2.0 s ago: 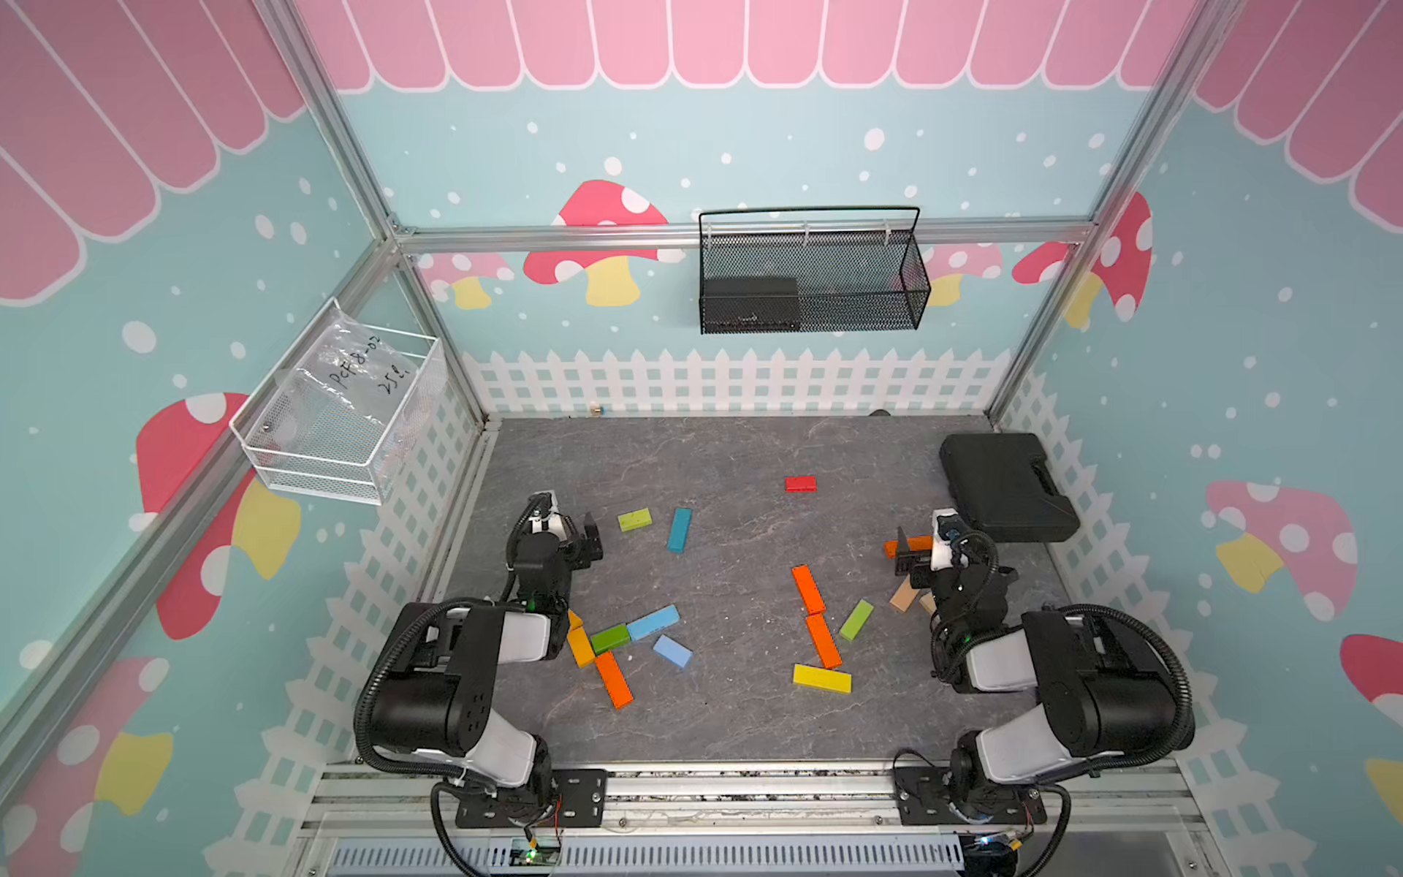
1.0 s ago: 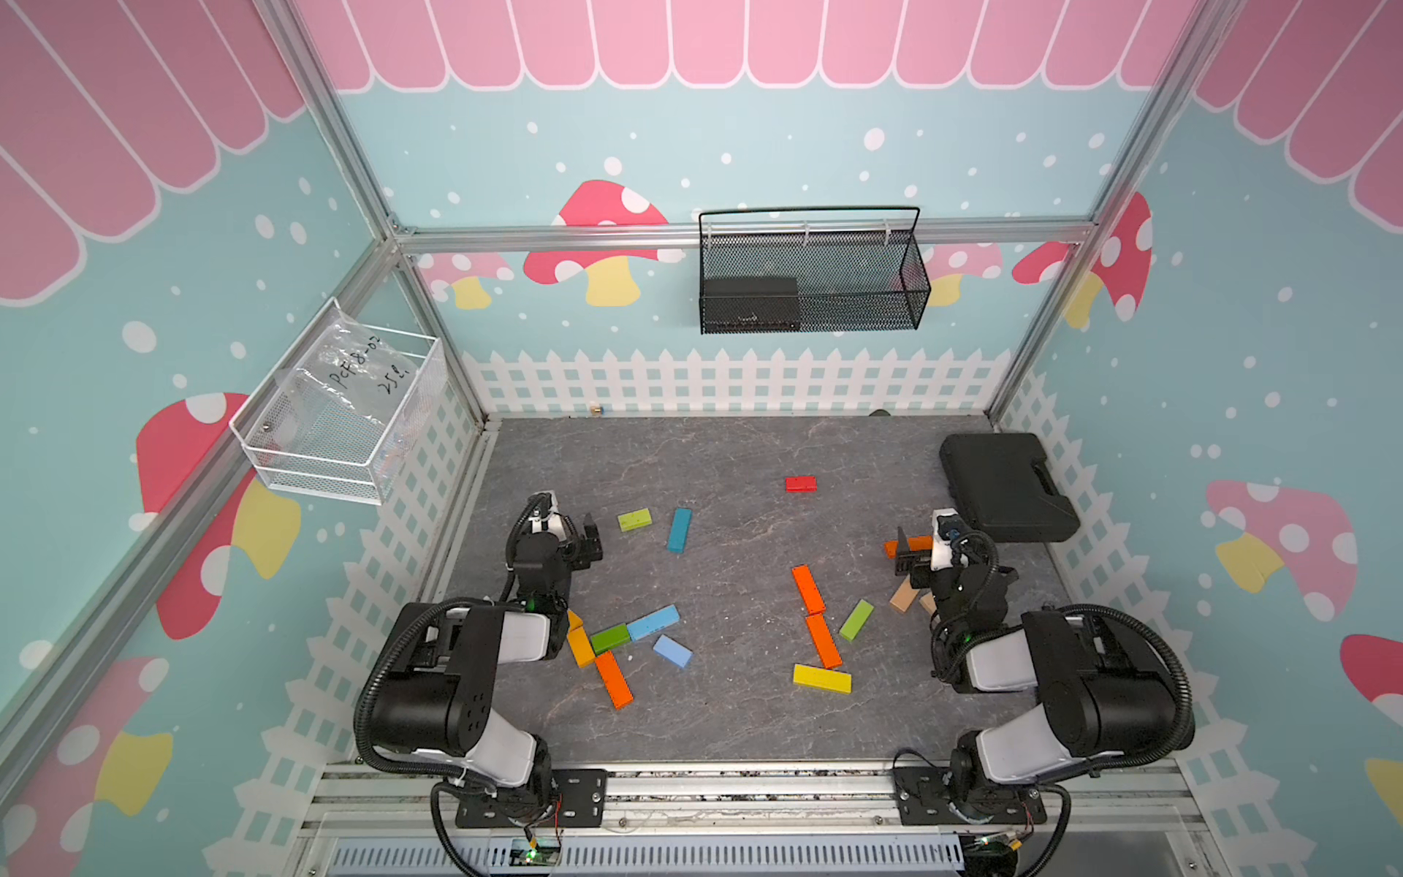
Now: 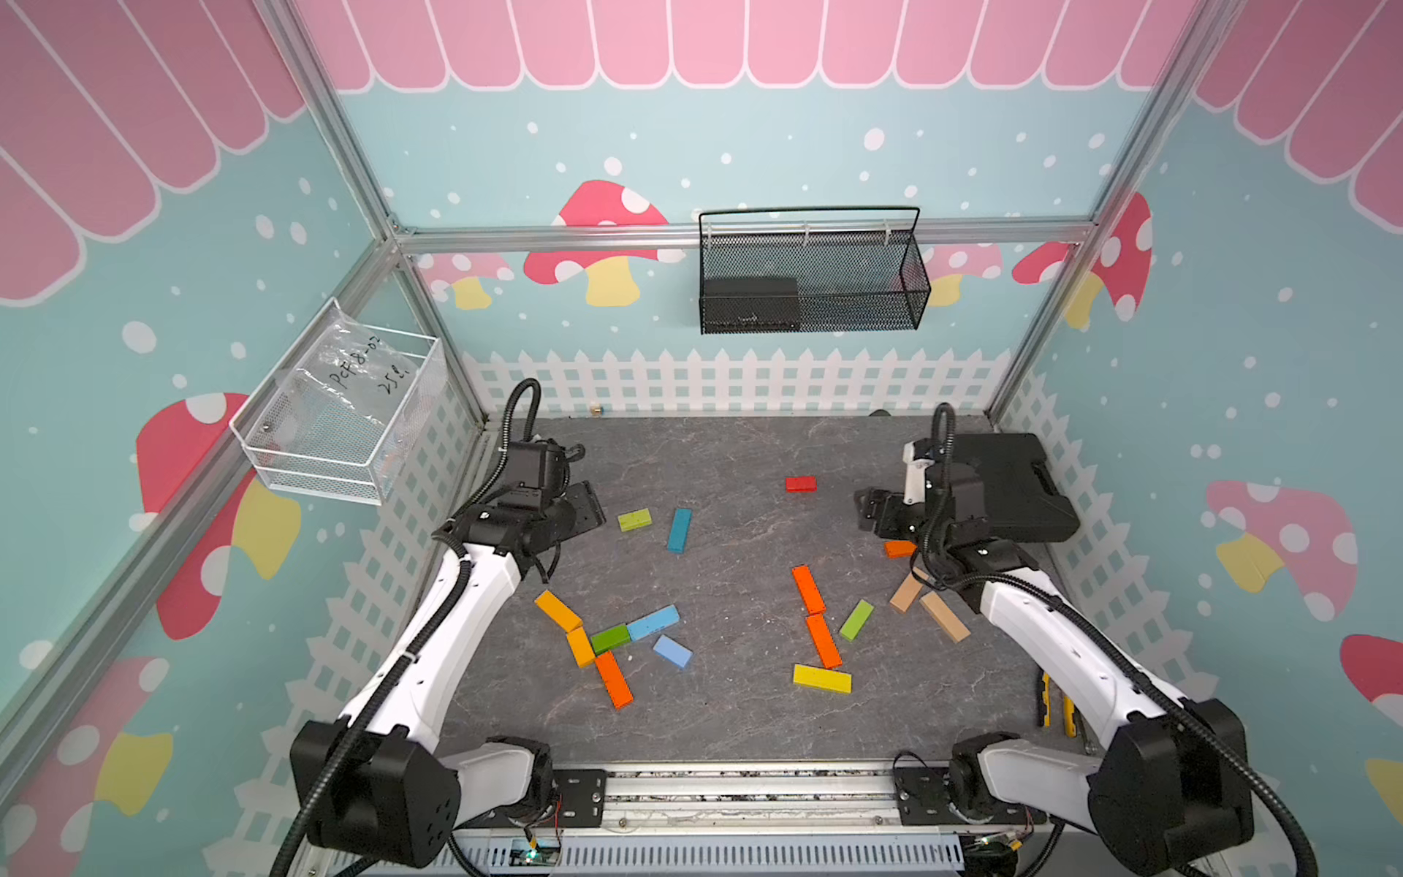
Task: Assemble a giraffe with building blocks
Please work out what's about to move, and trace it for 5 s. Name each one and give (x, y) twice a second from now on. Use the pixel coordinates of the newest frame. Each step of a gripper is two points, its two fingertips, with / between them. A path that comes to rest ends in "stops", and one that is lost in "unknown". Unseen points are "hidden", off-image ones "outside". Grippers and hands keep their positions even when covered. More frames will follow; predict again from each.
short lime green block: (634, 520) (634, 520) (634, 520) (634, 520) (634, 520) (636, 520) (621, 505) (637, 495) (659, 486) (667, 491) (671, 498)
robot's left gripper: (558, 517)/(595, 502) (605, 555)/(638, 537) (605, 532)/(651, 511) (613, 530)/(657, 515) (616, 523)/(653, 513) (625, 523)/(650, 517) (614, 514)/(639, 509) (597, 513)/(623, 506) (651, 484)/(676, 479) (656, 494)/(680, 491) (658, 497)/(682, 495)
robot's right gripper: (857, 494)/(903, 499) (799, 537)/(843, 534) (792, 520)/(838, 517) (788, 524)/(834, 520) (783, 521)/(828, 517) (759, 518)/(804, 512) (710, 519)/(756, 515) (676, 521)/(721, 519) (724, 517)/(772, 516) (748, 517)/(797, 516) (751, 520)/(800, 519)

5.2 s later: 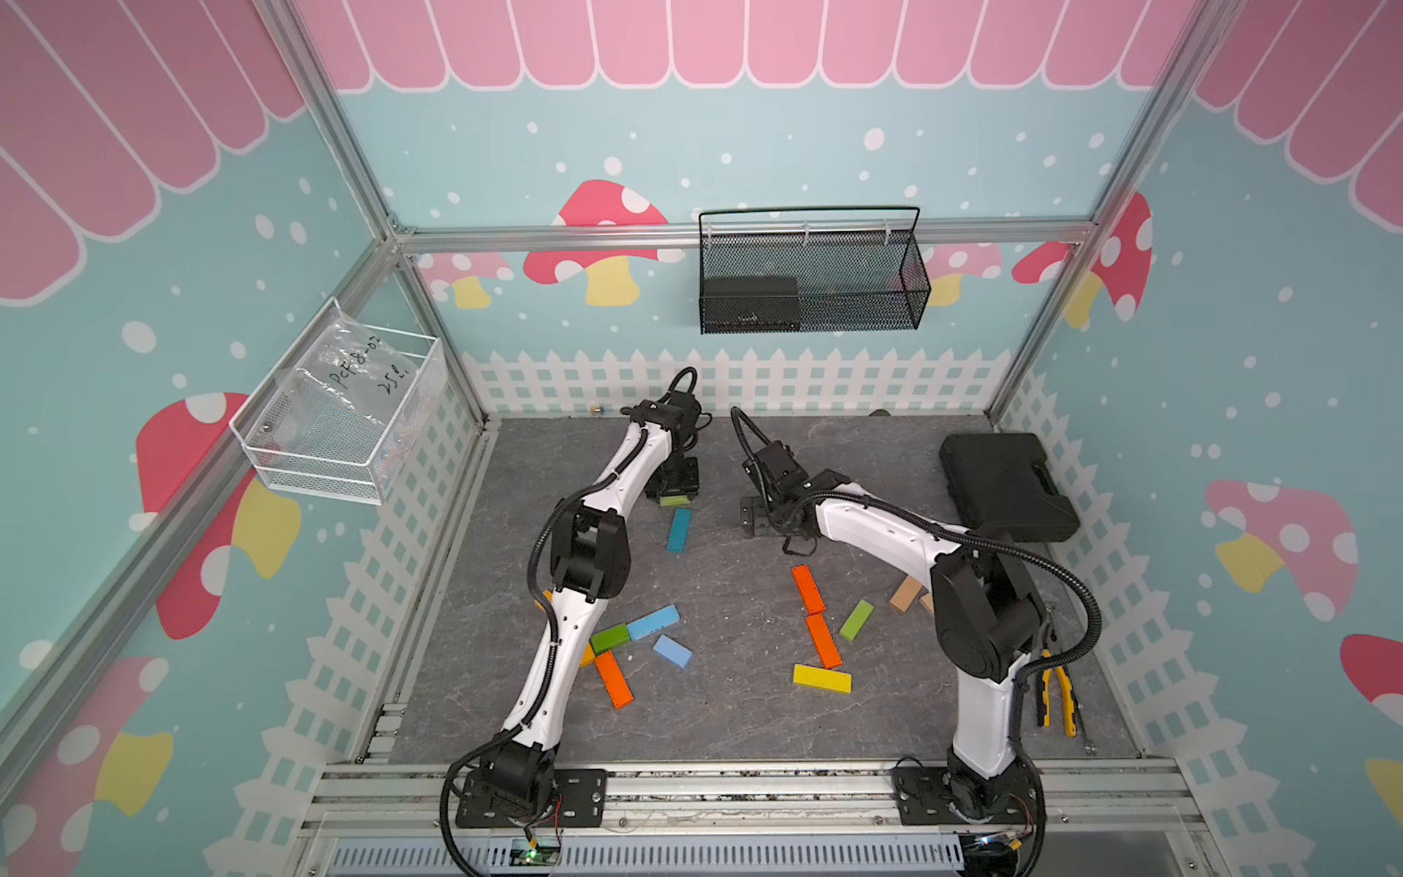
teal block: (680, 528) (681, 544) (682, 557) (682, 557) (682, 557) (682, 557) (682, 559) (682, 561) (691, 555) (697, 528) (688, 537)
robot's left gripper: (663, 500)/(687, 498) (661, 521)/(687, 519) (665, 504)/(693, 501) (661, 504)/(690, 501) (653, 504)/(692, 501) (620, 470)/(670, 460) (541, 510)/(597, 487) (543, 536)/(599, 513) (542, 535)/(597, 513) (553, 534)/(606, 512) (562, 533)/(613, 511)
robot's right gripper: (751, 520)/(800, 519) (751, 520)/(800, 519) (751, 521)/(800, 520) (749, 522)/(798, 520) (745, 521)/(794, 519) (722, 513)/(770, 510) (665, 549)/(708, 543) (670, 556)/(698, 552) (680, 553)/(693, 551) (688, 521)/(701, 520) (681, 533)/(694, 532)

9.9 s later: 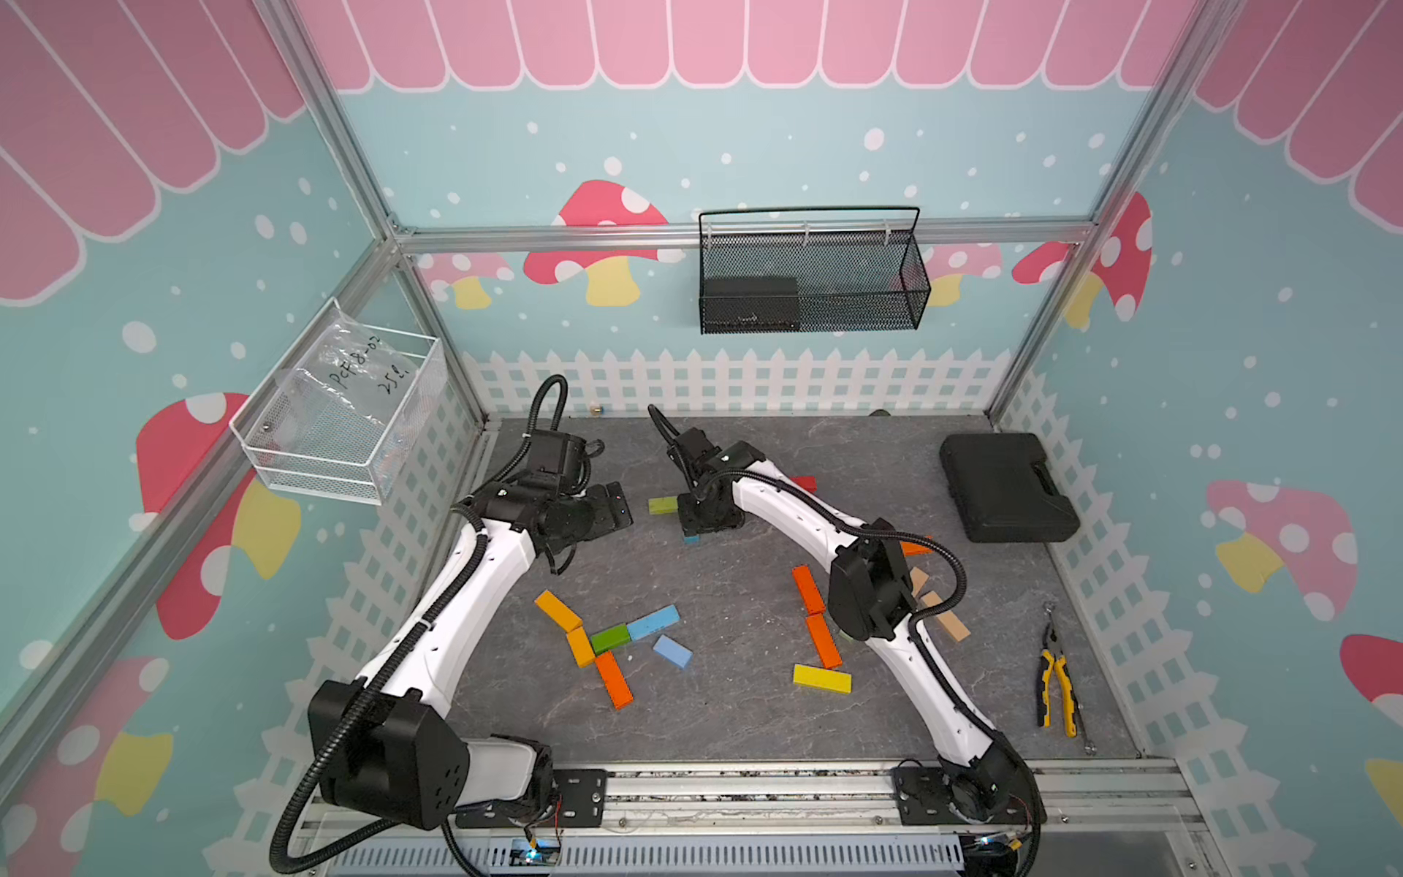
robot's left gripper: (576, 531)/(626, 510) (576, 532)/(626, 512) (576, 532)/(626, 512) (576, 535)/(626, 515) (574, 534)/(624, 514) (573, 534)/(623, 514) (573, 534)/(623, 514) (564, 541)/(616, 520) (529, 593)/(578, 560) (533, 626)/(577, 590) (537, 632)/(577, 597)
robot's right gripper: (688, 528)/(711, 525) (684, 543)/(708, 539) (684, 538)/(701, 535) (682, 532)/(697, 530) (681, 529)/(697, 528) (680, 530)/(697, 528) (676, 531)/(696, 529) (669, 526)/(705, 521) (712, 501)/(752, 493) (731, 560)/(767, 551) (728, 557)/(763, 549)

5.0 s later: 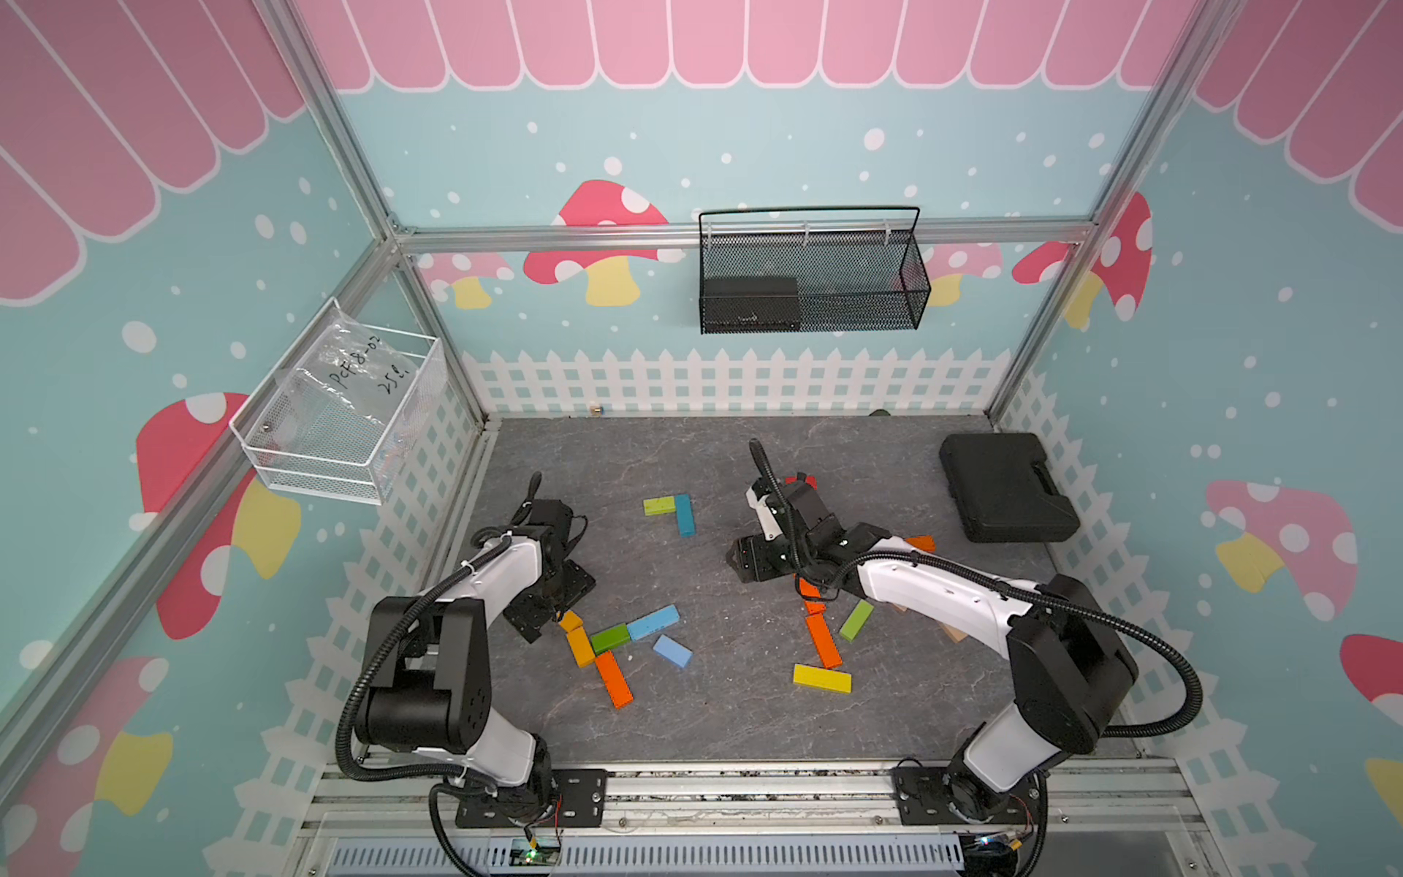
long amber block: (557, 610) (557, 610) (592, 569) (655, 551) (700, 567) (695, 576) (690, 572) (689, 567) stops
robot's left gripper: (537, 632)/(577, 596) (548, 627)/(572, 604) (564, 603)/(577, 594) (685, 543)/(700, 540) (694, 568)/(708, 567) (686, 579)/(700, 578) (681, 574)/(696, 572) (684, 567)/(701, 565) (682, 563)/(700, 560) stops
robot's right gripper: (728, 557)/(763, 549) (731, 556)/(766, 549) (736, 551)/(771, 545) (776, 521)/(812, 520) (781, 527)/(817, 525) (780, 528)/(816, 527) stops

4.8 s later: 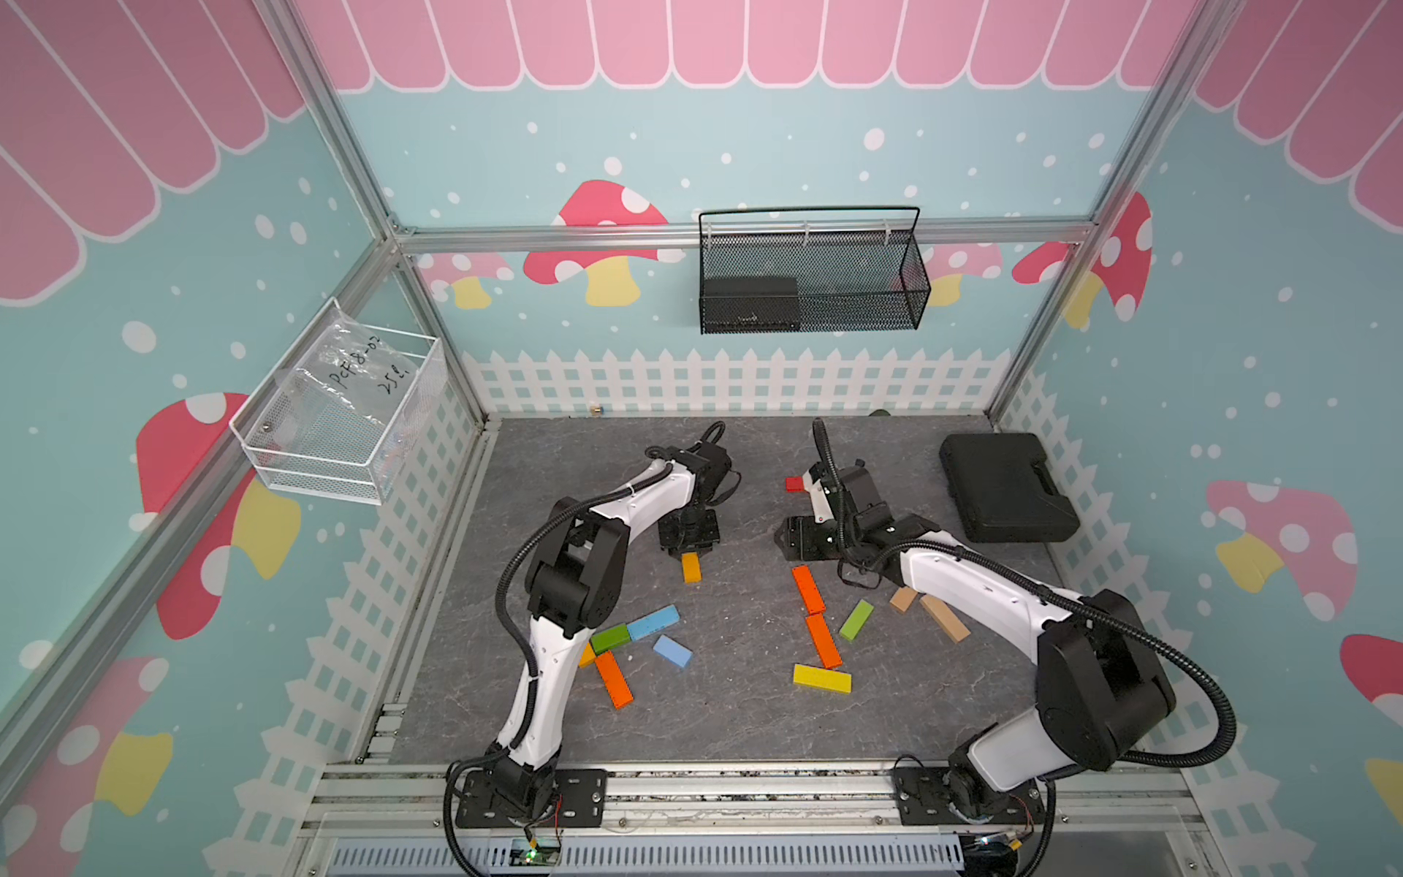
short amber block: (579, 645) (579, 645) (579, 645) (579, 645) (579, 645) (580, 645) (581, 646) (574, 653) (592, 637) (689, 566) (712, 585)
robot's left gripper: (682, 557)/(697, 555) (682, 554)/(698, 552) (669, 553)/(705, 548) (585, 546)/(633, 529) (530, 676)/(577, 648) (546, 666)/(584, 640) (561, 659)/(592, 639) (561, 663)/(589, 646) (564, 641)/(579, 632) (687, 547)/(702, 544) (714, 584)/(729, 583)

